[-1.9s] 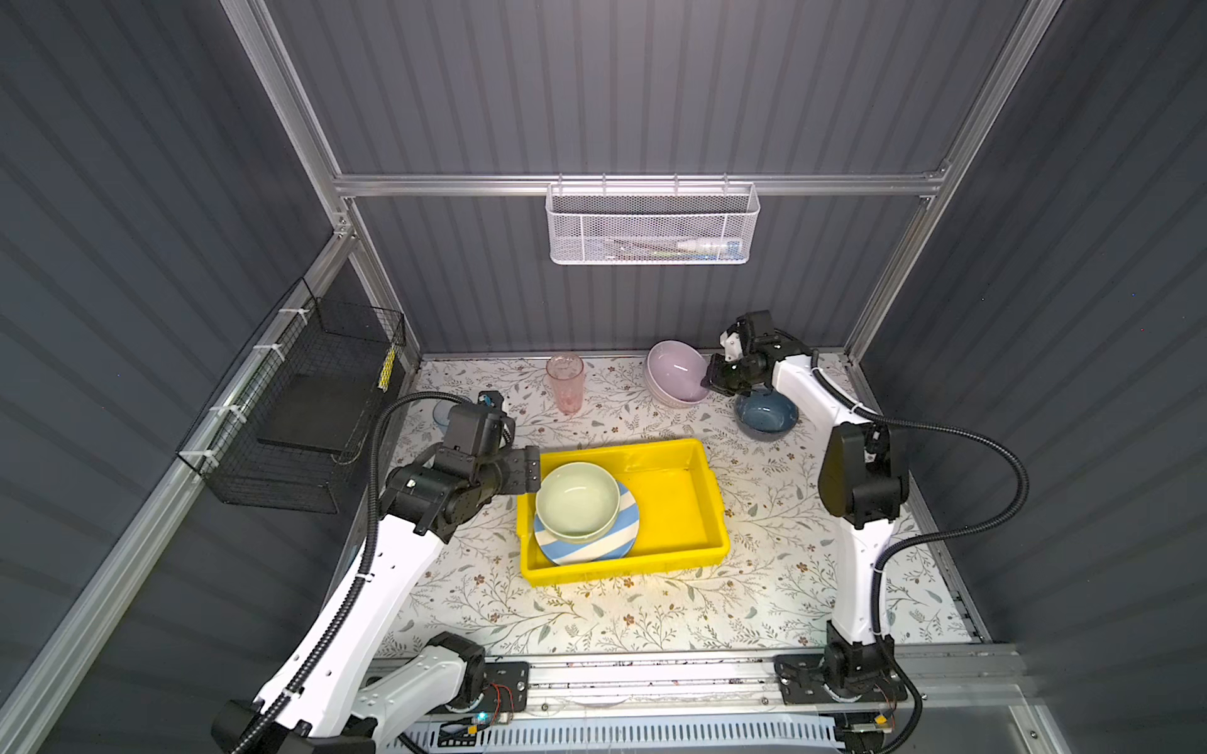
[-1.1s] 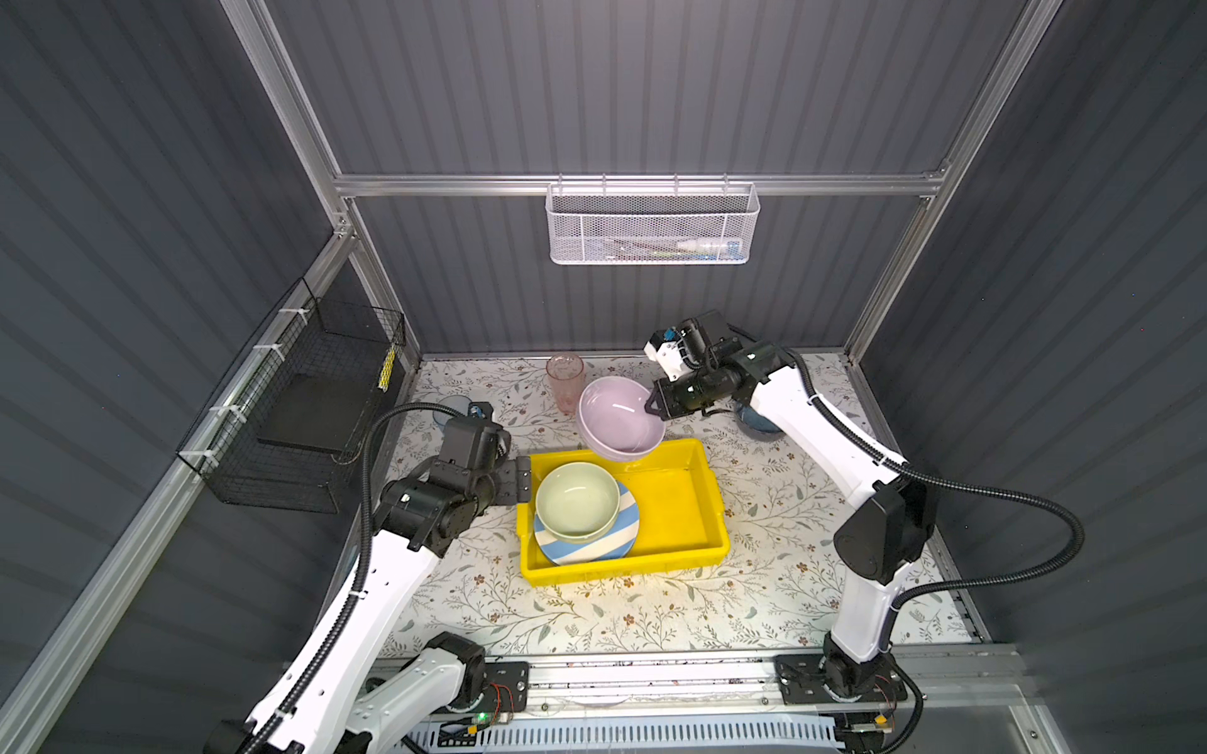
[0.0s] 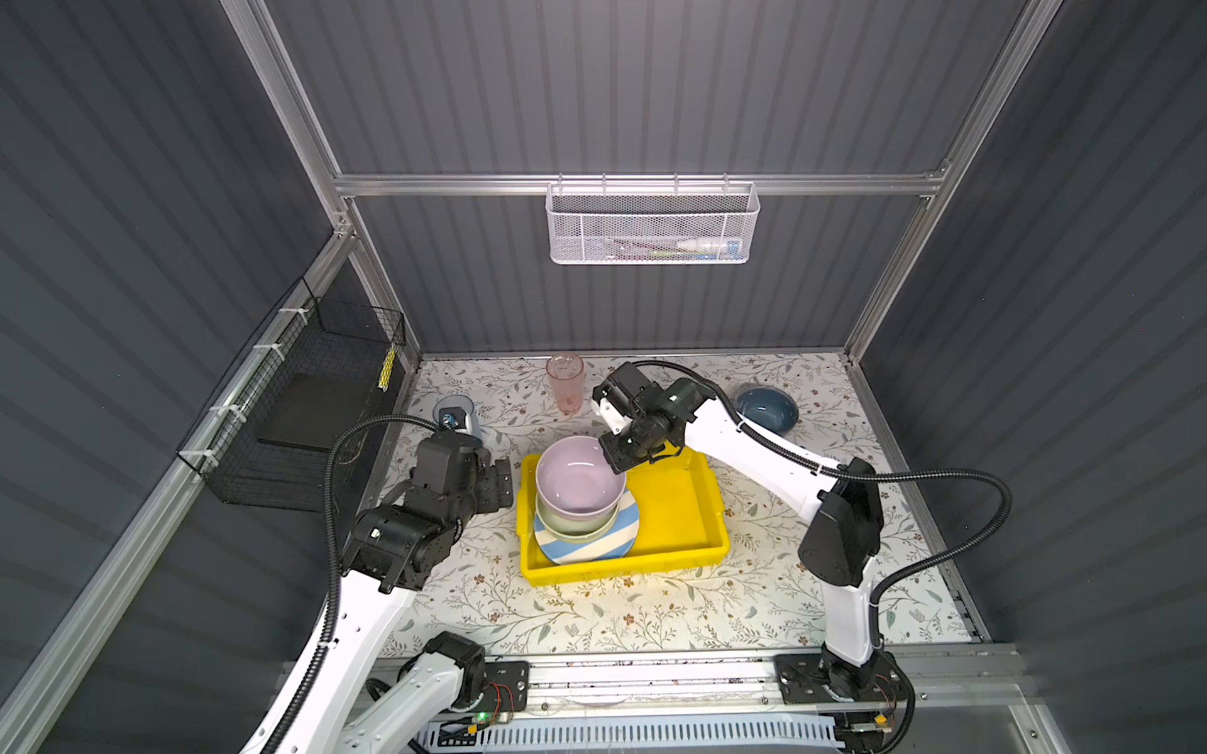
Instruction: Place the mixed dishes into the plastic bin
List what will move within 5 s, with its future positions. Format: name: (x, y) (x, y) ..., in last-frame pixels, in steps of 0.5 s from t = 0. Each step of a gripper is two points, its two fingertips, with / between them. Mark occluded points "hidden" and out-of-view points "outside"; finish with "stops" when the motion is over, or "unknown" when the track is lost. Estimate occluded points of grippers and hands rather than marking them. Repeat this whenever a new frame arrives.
robot's right gripper: (608, 460)/(610, 459) (603, 468)/(605, 467) (602, 474)/(604, 473) (603, 473)/(606, 472) (593, 472)/(607, 466) (641, 420)/(670, 414) (748, 405)/(778, 409) (793, 409)/(816, 415) (788, 417)/(805, 423) (785, 422)/(794, 425) (788, 422)/(790, 423)

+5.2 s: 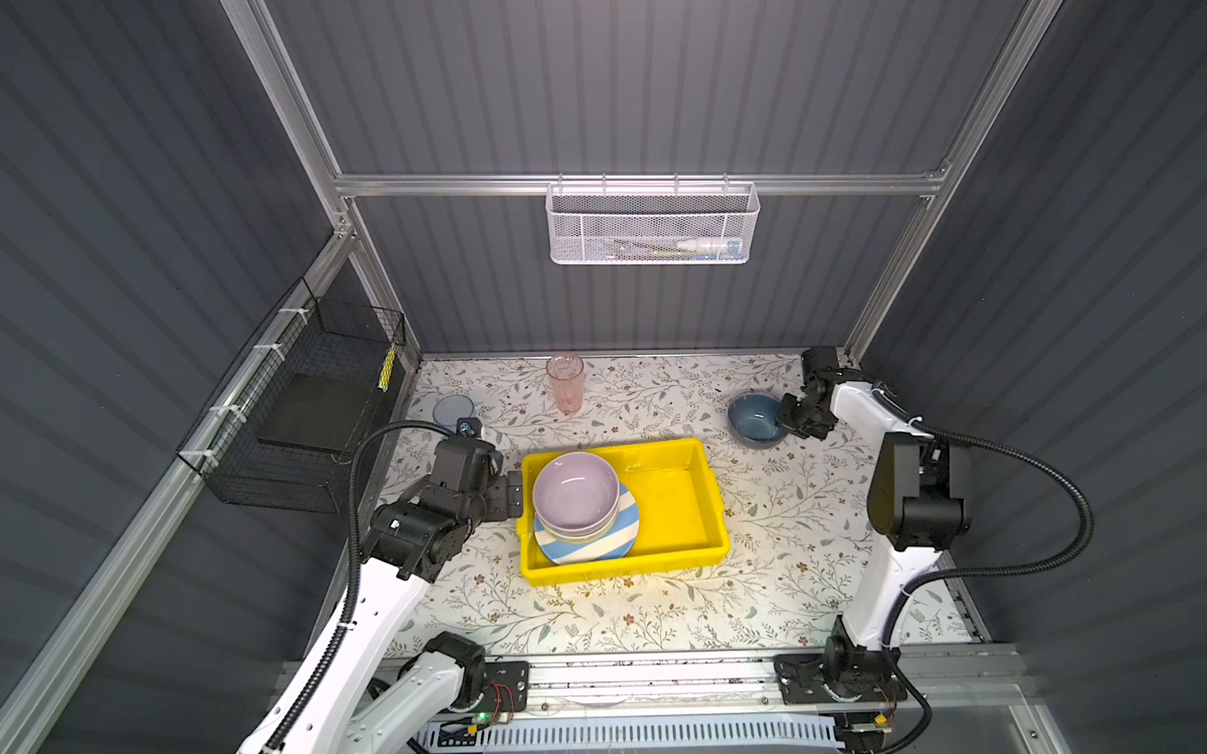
dark blue bowl: (758, 420) (730, 400) (675, 408) (633, 430) (605, 453) (588, 467) (580, 477) (579, 484) (579, 487) stops
robot's right gripper: (786, 424)/(788, 425) (762, 399)/(764, 400) (701, 401)/(703, 401) (657, 417)/(659, 416) (627, 441)/(629, 441) (606, 449)/(608, 448) (604, 457)/(606, 456) (604, 465)/(606, 464) stops

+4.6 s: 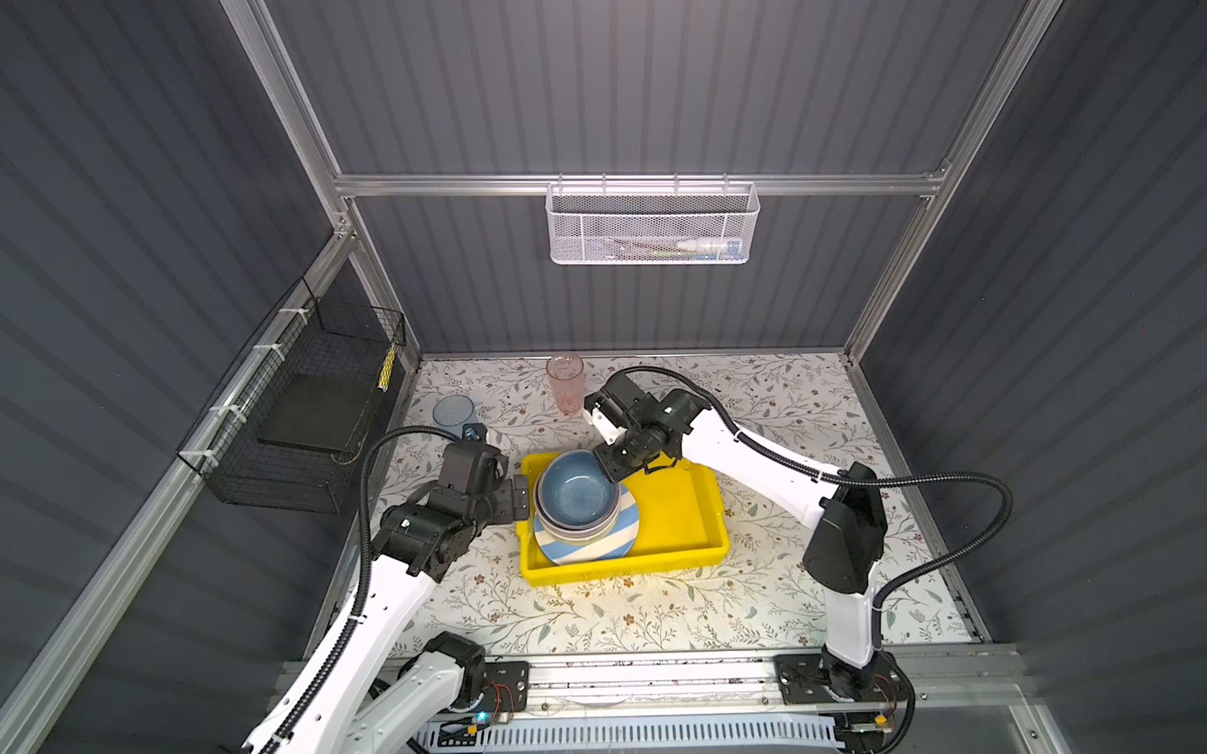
robot's left gripper: (466, 490)/(521, 487) (466, 490)/(521, 487) (476, 475)/(528, 473) (509, 431)/(548, 429) (517, 384)/(545, 380) (531, 373)/(553, 370) (539, 382)/(559, 378) (538, 380)/(559, 376) (544, 376)/(562, 372) (548, 380)/(556, 378) (548, 395)/(550, 395)
robot's right gripper: (601, 468)/(606, 466) (598, 470)/(606, 466) (595, 464)/(616, 452) (639, 451)/(674, 439) (653, 461)/(688, 450) (651, 466)/(686, 455) (655, 469)/(689, 458) stops

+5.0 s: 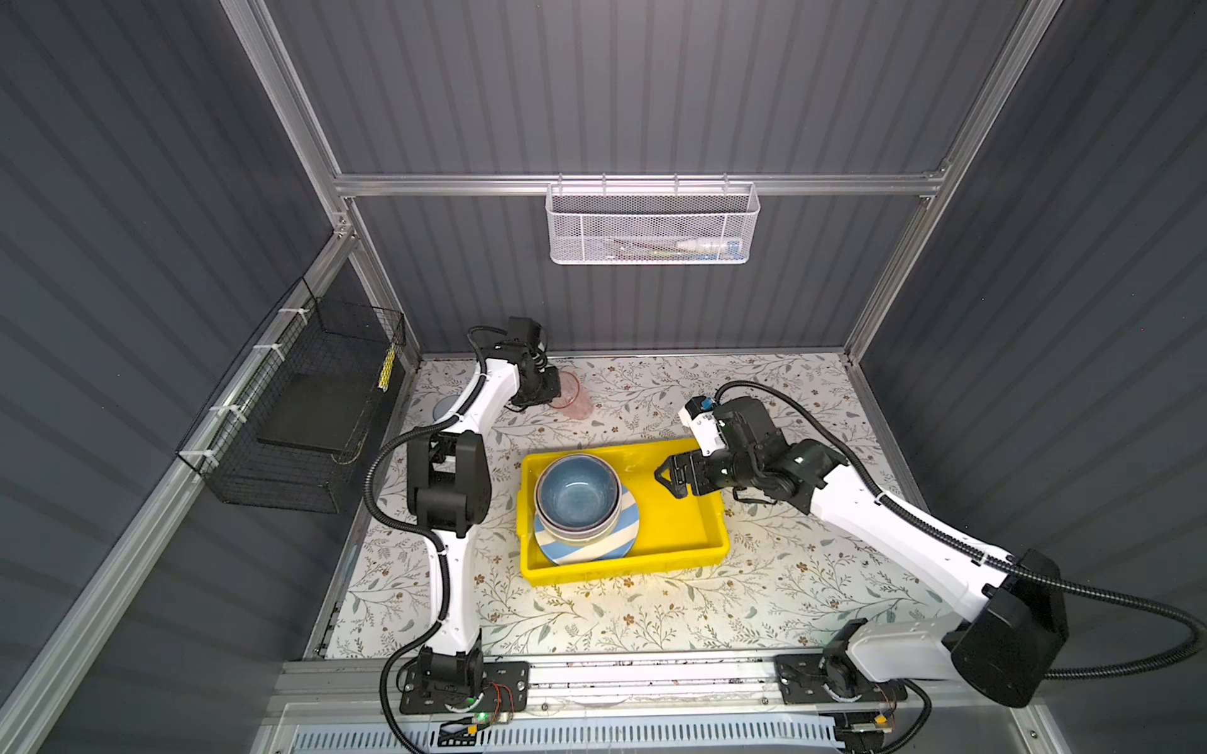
translucent pink cup: (570, 394) (571, 386) (586, 398) (570, 402) (573, 406) (577, 407) (581, 409) (590, 413) (627, 418) (665, 436) (670, 454)
robot's left gripper: (548, 396)/(550, 396) (547, 391)/(549, 390) (563, 400)/(566, 400) (554, 406)/(557, 405) (550, 408)/(553, 407) (550, 409)/(553, 408) (560, 406)/(567, 405) (564, 404)/(581, 404) (523, 401)/(560, 400) (474, 424)/(516, 419) (469, 440)/(511, 434)
robot's right gripper: (656, 474)/(690, 463) (645, 448)/(676, 440) (619, 416)/(644, 410) (588, 401)/(607, 395) (575, 402)/(592, 395) (583, 399)/(590, 395) (596, 397)/(600, 395) (612, 404)/(613, 403) (649, 400)/(651, 399) (686, 431)/(687, 430) (684, 448)/(685, 447)

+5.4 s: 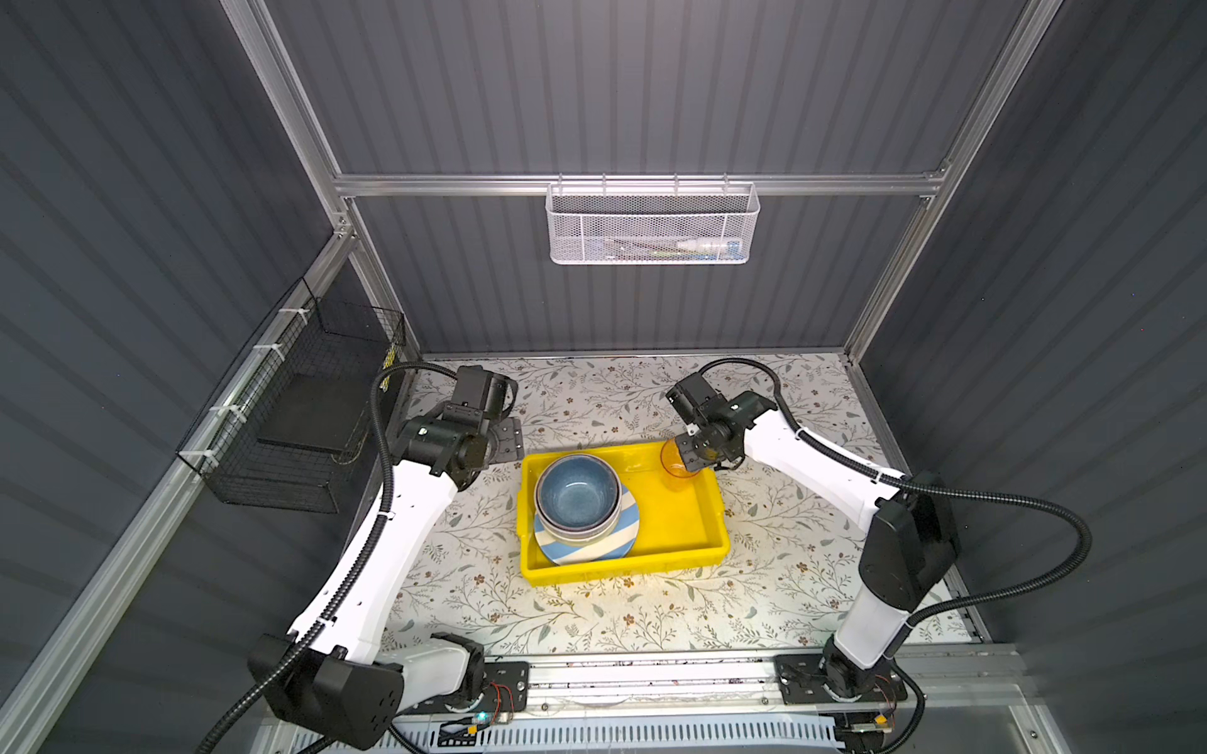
translucent blue cup: hidden hidden hidden hidden (458, 426) (458, 426) (458, 426) (464, 429) (475, 422) (491, 414) (519, 403)
robot's left gripper: (467, 444)/(510, 438) (465, 451)/(508, 446) (462, 453)/(506, 448) (444, 448)/(483, 442) (423, 431)/(453, 427) (426, 411)/(451, 410) (423, 418)/(446, 417) (435, 421)/(449, 420) (453, 415)/(457, 415) (473, 415)/(475, 414) (473, 393)/(475, 392)
robot's right gripper: (697, 451)/(698, 450) (697, 447)/(701, 445) (691, 442)/(706, 438) (682, 428)/(713, 421) (673, 432)/(707, 424) (671, 439)/(705, 431) (675, 445)/(709, 437) (675, 445)/(709, 437) (675, 444)/(709, 436) (675, 444)/(710, 436) (672, 435)/(706, 427)

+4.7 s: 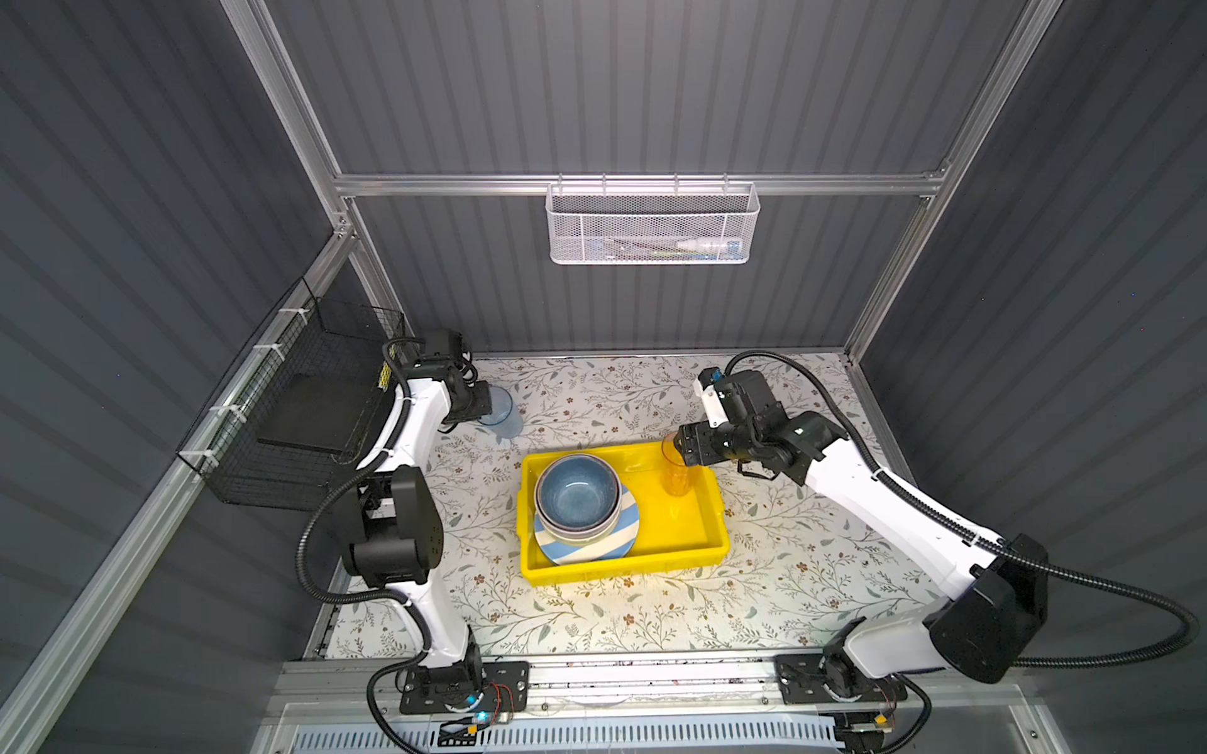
translucent blue cup: (498, 411) (533, 397) (568, 384) (606, 388) (613, 390) (614, 395) (616, 402) (618, 410) (627, 418) (642, 425) (669, 457)
robot's left gripper: (475, 411)/(477, 410) (482, 387)/(484, 386) (541, 380)/(543, 380) (584, 386)/(586, 386) (595, 389)/(597, 389) (594, 392)/(596, 392) (595, 399)/(599, 399) (599, 408)/(609, 409) (580, 405)/(613, 406) (542, 408)/(590, 407) (501, 428)/(553, 423)
robot's right gripper: (674, 441)/(709, 433) (669, 434)/(703, 426) (655, 412)/(688, 401) (628, 401)/(657, 389) (620, 395)/(643, 386) (623, 388)/(635, 384) (629, 390)/(632, 389) (637, 400)/(638, 400) (647, 401)/(648, 401) (661, 413)/(662, 413) (698, 442)/(699, 442)

